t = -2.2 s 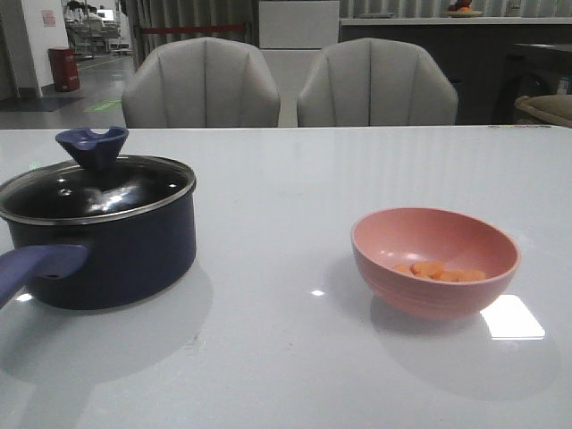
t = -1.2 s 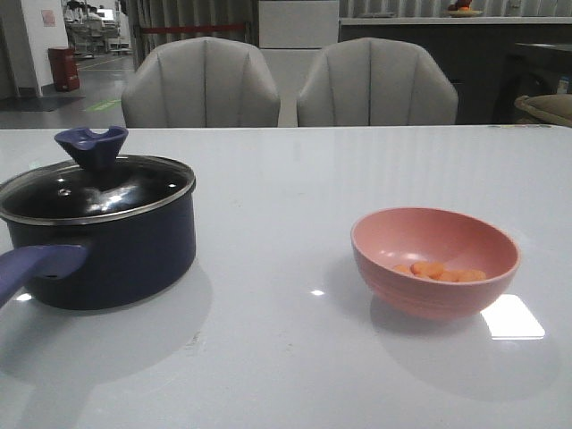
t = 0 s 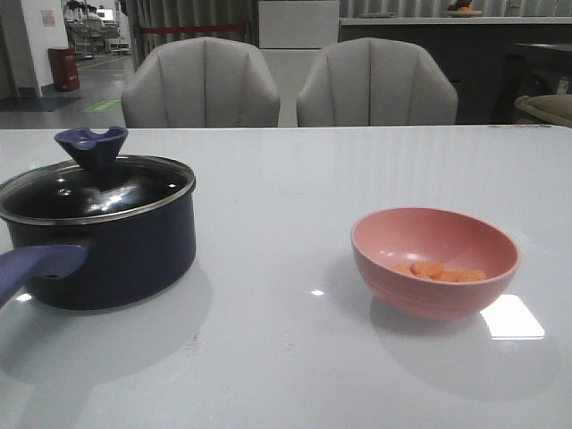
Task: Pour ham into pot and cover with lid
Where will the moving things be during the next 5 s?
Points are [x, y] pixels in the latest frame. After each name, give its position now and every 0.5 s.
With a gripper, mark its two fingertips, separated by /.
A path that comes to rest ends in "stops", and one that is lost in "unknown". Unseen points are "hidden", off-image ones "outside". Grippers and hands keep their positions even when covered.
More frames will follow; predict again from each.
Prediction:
glass lid with blue knob: [95, 182] [95, 182] [95, 182] [95, 182] [95, 182] [65, 135] hidden hidden hidden hidden hidden
left gripper: outside outside [21, 70]/[109, 65] [46, 126]/[134, 127] [60, 155]/[142, 157] [30, 112]/[107, 112] outside outside outside outside outside

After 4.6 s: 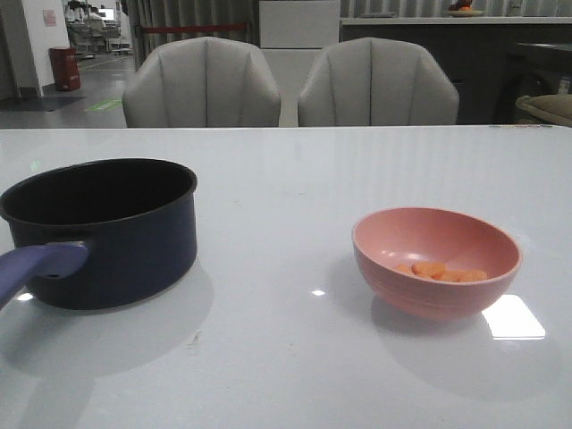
pink bowl: [435, 262] [435, 262] [435, 262] [435, 262] [435, 262] [435, 262] [435, 262] [427, 252] [326, 165] [178, 87] [93, 86]
orange ham slices: [440, 273] [440, 273] [440, 273] [440, 273] [440, 273] [440, 273] [440, 273] [431, 263] [329, 181] [180, 113] [111, 130]
right gripper: outside outside outside outside outside outside outside [467, 248]/[502, 248] [368, 160]/[394, 161] [227, 80]/[252, 82] [123, 106]/[147, 111]

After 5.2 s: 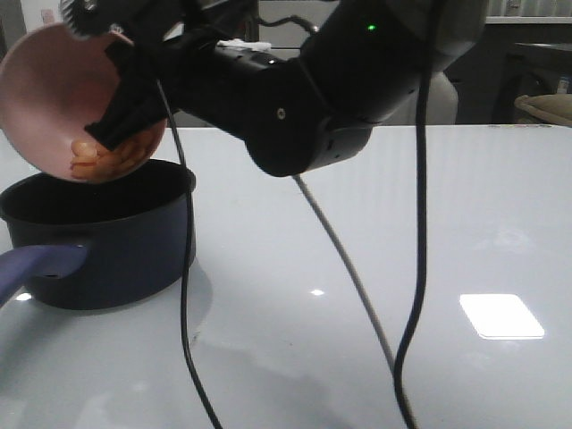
pink bowl: [81, 103] [70, 92] [71, 88] [174, 142] [303, 212] [381, 255] stops
right gripper: [95, 139]/[119, 146] [76, 135]/[100, 141] [117, 96]/[140, 104] [226, 139]/[248, 145] [348, 206]/[371, 208] [433, 208]/[464, 210] [463, 114]/[513, 119] outside outside outside outside

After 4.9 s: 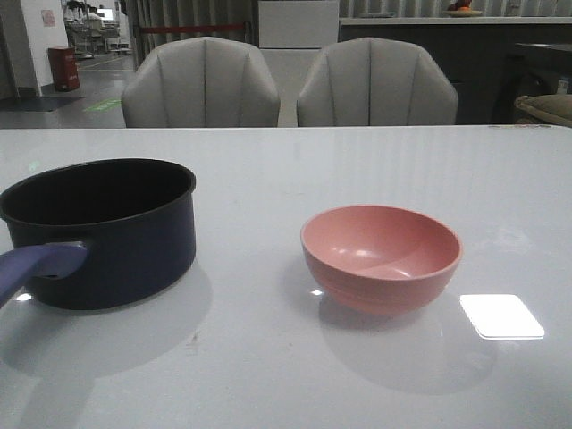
glass lid with blue knob: hidden hidden hidden hidden hidden hidden hidden [31, 107] [67, 143] [88, 173] [95, 180]
left gripper: outside outside outside outside outside outside outside [4, 88]/[78, 91] [30, 123]/[102, 131] [53, 153]/[124, 162] [62, 149]/[135, 156]

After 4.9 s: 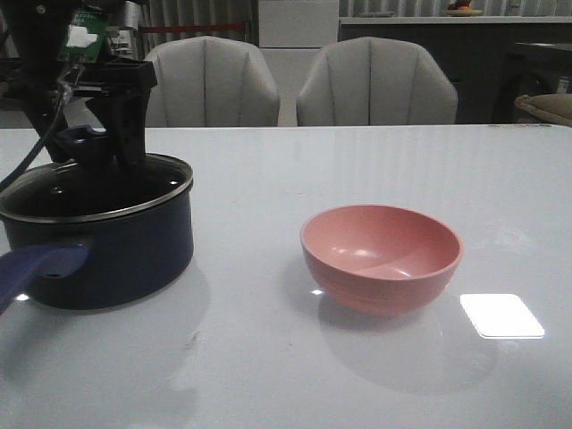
left gripper: [61, 161]/[132, 167] [68, 107]/[144, 115] outside outside outside outside outside outside outside outside outside

